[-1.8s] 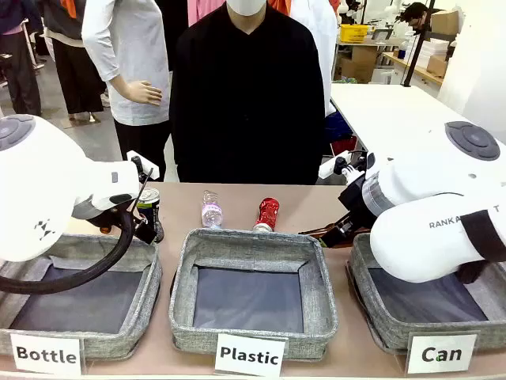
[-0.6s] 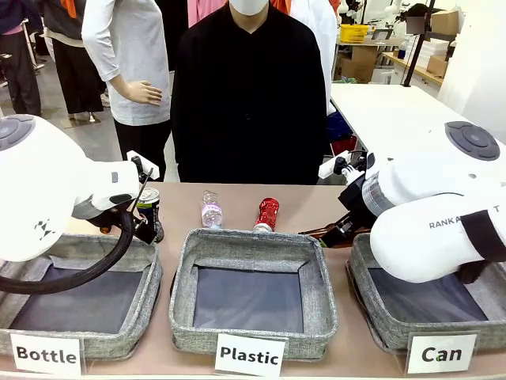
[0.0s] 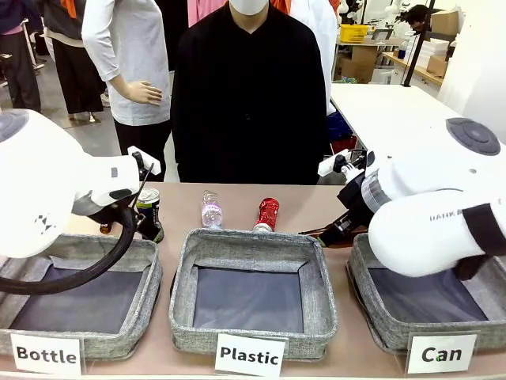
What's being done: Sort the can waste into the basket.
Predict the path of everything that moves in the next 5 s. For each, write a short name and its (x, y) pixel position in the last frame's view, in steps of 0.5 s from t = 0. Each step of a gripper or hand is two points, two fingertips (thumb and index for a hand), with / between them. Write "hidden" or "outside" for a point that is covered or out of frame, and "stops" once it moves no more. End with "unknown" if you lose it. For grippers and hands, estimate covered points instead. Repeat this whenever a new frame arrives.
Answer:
brown glass bottle: (112, 206) (112, 206) (112, 206) (112, 206) (112, 206) (112, 206) (112, 202) (112, 193) (112, 184) (105, 206) (96, 248)
hand on the left: outside outside outside outside outside outside (184, 162)/(173, 167) (159, 171)/(142, 173) (134, 180)/(110, 180) (116, 203)/(90, 212) (105, 237)/(83, 260)
robot's left gripper: (155, 238)/(127, 220) (140, 213)/(114, 209) outside outside outside outside outside outside outside outside outside
robot's right gripper: (348, 222)/(321, 240) (373, 203)/(349, 202) (459, 196)/(454, 168) outside outside outside (463, 179)/(442, 152) (370, 171)/(335, 154) (361, 172)/(325, 156) (342, 180)/(307, 163) (310, 194)/(275, 180)

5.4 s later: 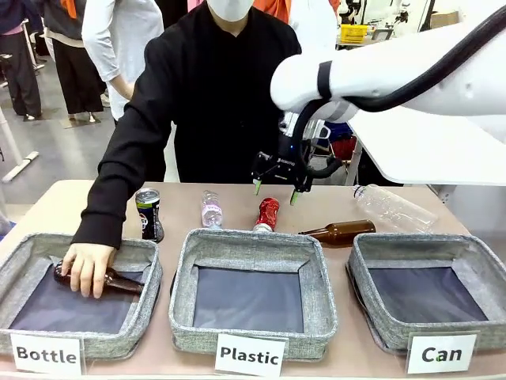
brown glass bottle: (95, 279) (83, 295) (71, 311) (65, 317) stops
brown glass bottle: (341, 233) (341, 233) (341, 233) (341, 233) (341, 233) (341, 233) (341, 233) (341, 233) (341, 233) (325, 213) (298, 180)
crushed red can: (266, 215) (266, 215) (266, 215) (266, 215) (268, 215) (270, 212) (312, 208) (381, 206) (449, 203) (477, 205) (477, 210)
hand on the left: (108, 269)/(97, 297) (132, 216)/(121, 232) (155, 163)/(145, 167) outside outside outside outside outside outside outside (225, 169)/(221, 176)
hand on the right: outside outside outside outside outside outside outside outside (336, 218)/(349, 234) (323, 200)/(333, 216) (302, 170)/(306, 186)
robot's right gripper: (289, 205)/(257, 194) (284, 218)/(253, 209) (279, 221)/(249, 214) (278, 222)/(257, 218) (277, 223)/(260, 220) (272, 222)/(268, 221) (295, 193)/(291, 192) (372, 175)/(368, 176) (451, 211)/(451, 214) (478, 238)/(480, 241) (467, 220)/(476, 244)

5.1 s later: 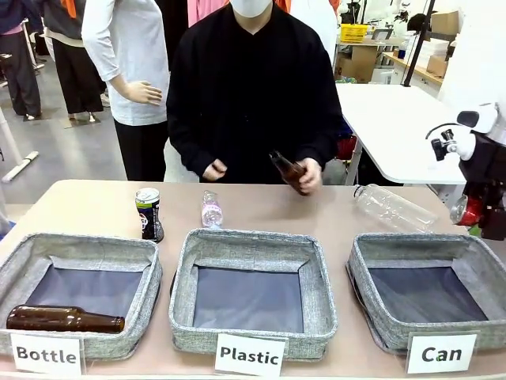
brown glass bottle: (293, 173) (242, 148) (216, 137) (144, 157) (94, 242) (89, 276) (90, 278) (83, 287) (78, 293) stops
crushed red can: (477, 211) (466, 254) (449, 295) (444, 296) (438, 298) stops
hand on the left: (225, 169)/(221, 176) (232, 143)/(243, 165) (215, 138)/(219, 156) (153, 150)/(132, 174) (99, 226)/(79, 257) (95, 241)/(78, 266) (143, 180)/(143, 197) (196, 158)/(198, 168) (210, 164)/(209, 172) (216, 163)/(214, 172) (221, 174)/(215, 181)
hand on the right: (297, 164)/(300, 180) (252, 145)/(247, 159) (247, 149)/(244, 159) (246, 156)/(245, 162) (246, 158)/(246, 164) (242, 159)/(242, 165) (231, 159)/(230, 165) (222, 157)/(219, 164) (219, 156)/(216, 163) (230, 154)/(227, 161) (251, 153)/(246, 160)
robot's left gripper: outside outside outside outside outside outside outside outside outside outside (9, 171)/(15, 187)
robot's right gripper: (466, 215)/(478, 244) (463, 214)/(472, 237) (460, 219)/(467, 238) (453, 207)/(477, 184) (448, 169)/(482, 119) (441, 163)/(474, 111) stops

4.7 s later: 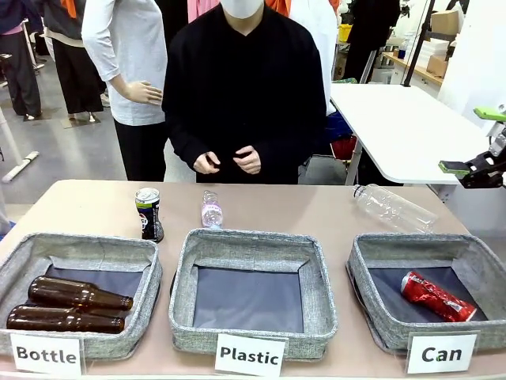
small plastic bottle with blue cap: (211, 211) (211, 211) (211, 211) (210, 188) (227, 230) (232, 288) (227, 308) (226, 315) stops
hand on the left: (219, 163)/(217, 171) (223, 181)/(213, 188) (224, 215)/(204, 222) (223, 188)/(201, 196) (234, 215)/(223, 237) (248, 253)/(249, 276) (249, 196)/(247, 213) (241, 141)/(239, 147) (235, 134)/(234, 142) (233, 135)/(232, 142) (240, 165)/(235, 172)
hand on the right: (236, 152)/(233, 159) (260, 154)/(255, 161) (261, 154)/(256, 161) (260, 155)/(255, 162) (261, 158)/(256, 166) (259, 159)/(255, 169) (257, 159)/(253, 170) outside outside outside (277, 182)/(279, 186)
robot's left gripper: outside (48, 180)/(52, 178) (74, 172)/(78, 157) (73, 169)/(78, 154) (89, 177)/(96, 161) (2, 164)/(14, 150) outside (42, 177)/(47, 164) (109, 199)/(112, 182) (125, 223)/(131, 203) (137, 236)/(142, 216)

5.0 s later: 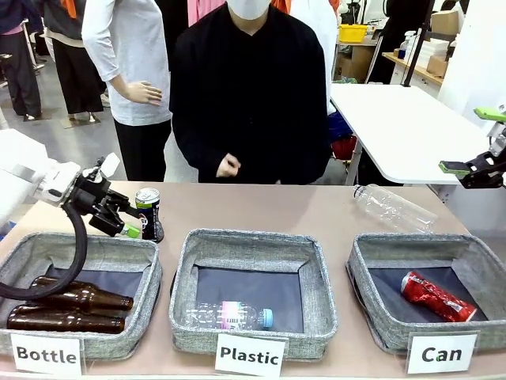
black and green Pepsi can: (149, 215) (149, 215) (149, 215) (154, 216) (150, 209) (139, 196) (21, 158) hidden hidden (103, 180) (255, 171)
large clear plastic bottle: (396, 210) (396, 210) (397, 210) (379, 197) (324, 197) (252, 211) (253, 264) (251, 281) stops
hand on the right: (277, 182)/(279, 186) (340, 159)/(349, 174) (372, 191)/(395, 197) (361, 186)/(390, 191) (307, 183)/(329, 194) (244, 199)/(254, 218) (230, 264)/(243, 276) (238, 222)/(244, 232) (272, 165)/(274, 170) outside outside
robot's left gripper: (137, 236)/(142, 216) (145, 232)/(148, 214) (152, 224)/(155, 212) (157, 222)/(159, 216) (158, 221)/(160, 215) (141, 200)/(143, 194) (17, 161)/(28, 153) outside outside (94, 186)/(103, 176) (267, 178)/(264, 169)
robot's right gripper: (443, 165)/(476, 113) (443, 165)/(476, 113) (443, 165)/(476, 113) (443, 165)/(476, 113) (443, 165)/(476, 113) (443, 165)/(476, 113) (443, 165)/(476, 113) (443, 165)/(477, 113) (443, 165)/(476, 113) (452, 164)/(485, 112) outside

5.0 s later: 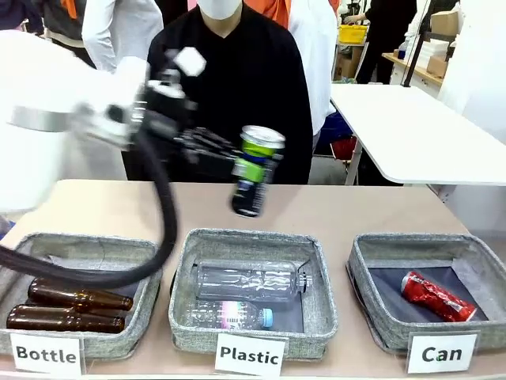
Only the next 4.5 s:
black and green Pepsi can: (255, 171) (394, 225) (458, 239) (457, 238) (428, 285) (425, 283) (407, 288) (390, 292) stops
robot's left gripper: (267, 178)/(264, 169) (418, 253)/(411, 239) (466, 245)/(459, 229) (462, 252)/(451, 225) (458, 257)/(445, 224) (425, 246)/(411, 209) (287, 168)/(272, 151) (120, 137)/(108, 144) (38, 151)/(42, 177) (53, 146)/(49, 167)
robot's right gripper: outside outside outside outside outside outside outside (407, 192)/(412, 150) (370, 172)/(365, 135) (366, 180)/(363, 141)

